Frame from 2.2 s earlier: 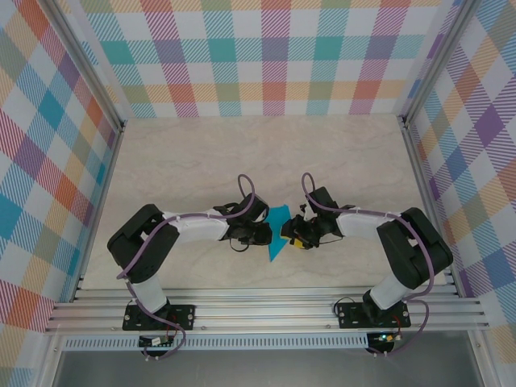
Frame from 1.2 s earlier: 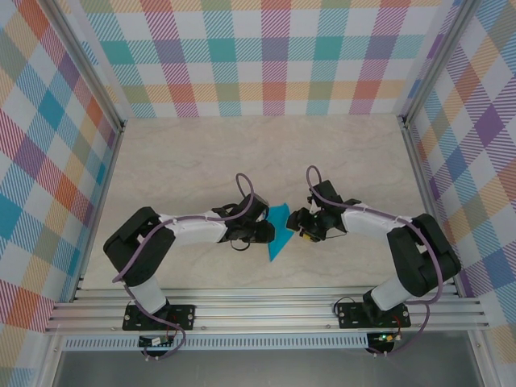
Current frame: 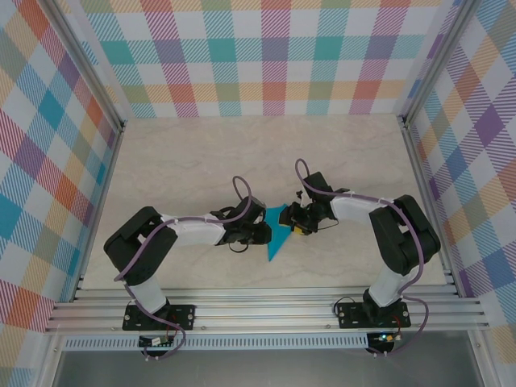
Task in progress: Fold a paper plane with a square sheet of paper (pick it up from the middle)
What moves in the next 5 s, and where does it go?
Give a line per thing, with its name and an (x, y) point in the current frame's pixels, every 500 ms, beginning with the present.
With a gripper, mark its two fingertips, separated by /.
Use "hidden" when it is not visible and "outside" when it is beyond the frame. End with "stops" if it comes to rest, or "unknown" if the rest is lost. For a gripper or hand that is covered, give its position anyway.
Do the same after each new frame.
blue folded paper: (277, 227) (276, 227) (272, 227) (274, 227) (274, 227) (285, 218) (310, 225) (277, 237) (267, 239) stops
robot's left gripper: (264, 237)/(269, 237) (264, 237)/(269, 237) (264, 237)/(268, 236) (264, 237)/(268, 237) (264, 238)/(268, 237) (251, 230)/(258, 229) (229, 230)/(239, 228) (206, 232)/(217, 228) (197, 235)/(209, 230) (208, 241)/(221, 237) (222, 242)/(233, 239)
robot's right gripper: (280, 224)/(290, 229) (274, 226)/(283, 231) (271, 225)/(277, 228) (273, 226)/(278, 230) (274, 230)/(276, 231) (286, 220)/(287, 220) (307, 221)/(309, 220) (275, 237)/(279, 235) (250, 246)/(267, 241) (268, 245)/(273, 245) (266, 247)/(269, 247)

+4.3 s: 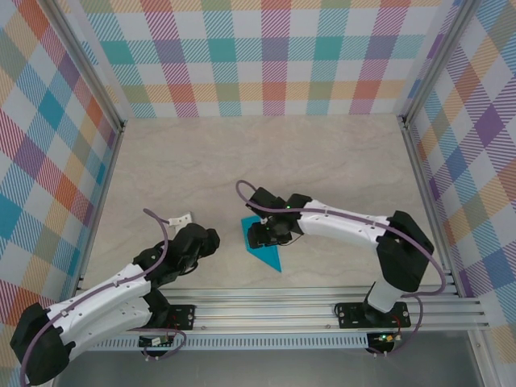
robot's left gripper: (201, 239)/(213, 234) (218, 241)/(230, 238) (227, 241)/(239, 238) (238, 242)/(252, 239) (246, 244)/(258, 240) (248, 246)/(258, 242) (248, 245)/(256, 241) (247, 241)/(256, 236) (249, 243)/(257, 239) (255, 242)/(262, 239) (262, 239)/(262, 239)
robot's right gripper: (255, 242)/(269, 239) (263, 248)/(267, 247) (271, 248)/(274, 248) (273, 249)/(276, 249) (273, 248)/(276, 249) stops

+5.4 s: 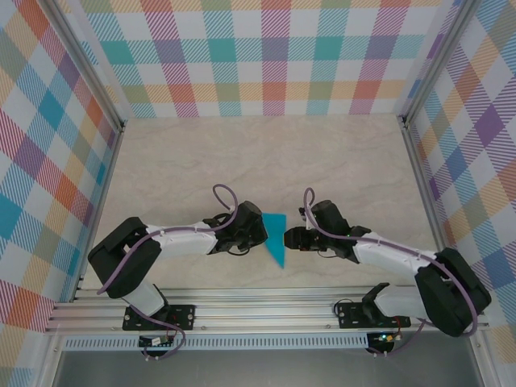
blue folded paper: (273, 236) (274, 236) (275, 235) (273, 234) (273, 232) (276, 229) (278, 227) (281, 227) (285, 227) (288, 227) (289, 227)
robot's left gripper: (264, 236)/(264, 235) (266, 236)/(266, 236) (267, 235)/(267, 235) (265, 234)/(265, 234) (263, 234)/(268, 232) (251, 227)/(263, 220) (259, 231)/(270, 225) (271, 229)/(283, 223) (279, 228)/(290, 223) (287, 229)/(297, 224) (287, 230)/(298, 225)
robot's right gripper: (284, 240)/(292, 240) (275, 259)/(286, 252) (269, 263)/(277, 252) (273, 254)/(277, 249) (276, 250)/(277, 250) (284, 245)/(284, 245) (285, 244)/(285, 244) (289, 243)/(289, 243) (292, 245)/(293, 245) (295, 245)/(296, 246) (296, 245)/(301, 247)

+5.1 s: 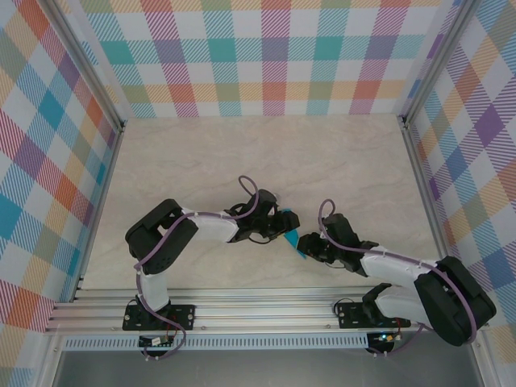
robot's right gripper: (298, 245)/(303, 248) (300, 248)/(303, 249) (300, 249)/(301, 250) (299, 246)/(304, 248) (297, 242)/(301, 244) (291, 242)/(293, 243) (295, 248)/(297, 249) (296, 250)/(299, 251) (290, 247)/(294, 249) (294, 254)/(298, 256) (296, 257)/(301, 260)

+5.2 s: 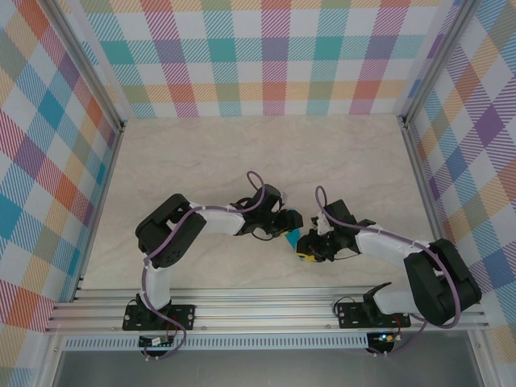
blue folded paper: (290, 228) (290, 228) (290, 228) (290, 228) (289, 228) (288, 228) (287, 229) (286, 230) (284, 232) (281, 234) (281, 235)
robot's left gripper: (292, 230)/(303, 226) (292, 230)/(303, 226) (291, 229)/(301, 226) (288, 224)/(298, 221) (280, 211)/(290, 208) (268, 199)/(279, 195) (258, 200)/(271, 196) (269, 225)/(283, 222) (269, 234)/(275, 233) (266, 239)/(270, 238) (266, 239)/(270, 238)
robot's right gripper: (296, 253)/(300, 255) (290, 249)/(294, 250) (292, 252)/(292, 252) (292, 252)/(292, 252) (293, 252)/(293, 252) (292, 252)/(292, 252) (292, 247)/(296, 250) (301, 236)/(310, 239) (295, 240)/(306, 245) (289, 236)/(299, 240) (284, 237)/(294, 240)

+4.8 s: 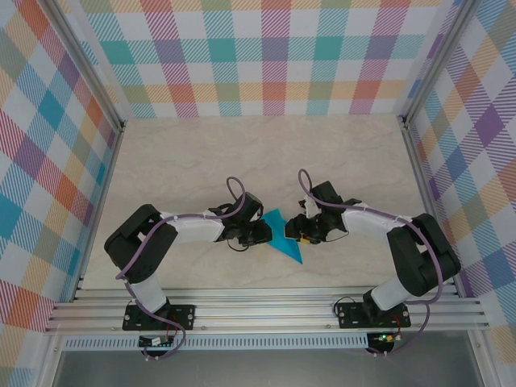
blue folded paper: (281, 235) (281, 235) (281, 234) (283, 234) (282, 225) (280, 210) stops
robot's left gripper: (266, 239)/(270, 238) (266, 240)/(270, 239) (267, 239)/(271, 238) (267, 239)/(271, 238) (258, 231)/(263, 230) (236, 232)/(244, 230) (230, 234)/(239, 232) (227, 233)/(236, 231) (195, 223)/(212, 219) (155, 219)/(184, 210) (147, 206)/(176, 197)
robot's right gripper: (285, 236)/(296, 239) (284, 239)/(294, 241) (284, 243)/(292, 244) (287, 245)/(292, 244) (294, 239)/(295, 239) (281, 217)/(283, 217) (279, 217)/(282, 217) (278, 204)/(292, 203) (334, 189)/(367, 193) (350, 202)/(379, 206) (341, 192)/(368, 192)

